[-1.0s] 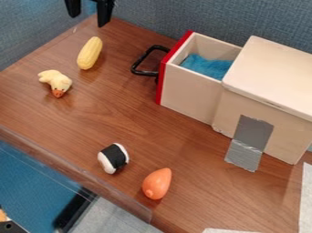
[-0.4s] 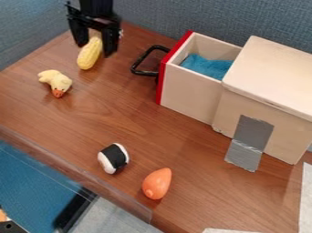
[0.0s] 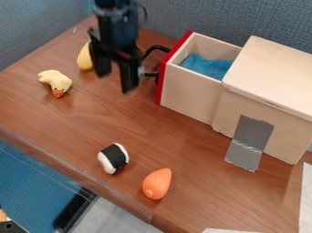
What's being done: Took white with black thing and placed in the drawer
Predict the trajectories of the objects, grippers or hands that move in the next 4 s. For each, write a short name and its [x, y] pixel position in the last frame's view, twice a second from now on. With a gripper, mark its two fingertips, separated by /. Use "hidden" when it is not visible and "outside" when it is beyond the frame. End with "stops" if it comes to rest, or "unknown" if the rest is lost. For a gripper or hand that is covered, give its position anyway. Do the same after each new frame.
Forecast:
black and white sushi toy: [113, 158] [113, 158] [113, 158] [114, 158] [117, 140] [164, 69] [205, 49] [206, 58] [206, 66]
black robot gripper: [103, 75]/[129, 91] [104, 126]/[128, 149] [96, 150]/[116, 173] [99, 159]/[113, 174] [104, 144]/[117, 156] [153, 75]/[168, 84] [196, 55]/[211, 62] [191, 60]/[214, 70] [187, 66]/[216, 78]

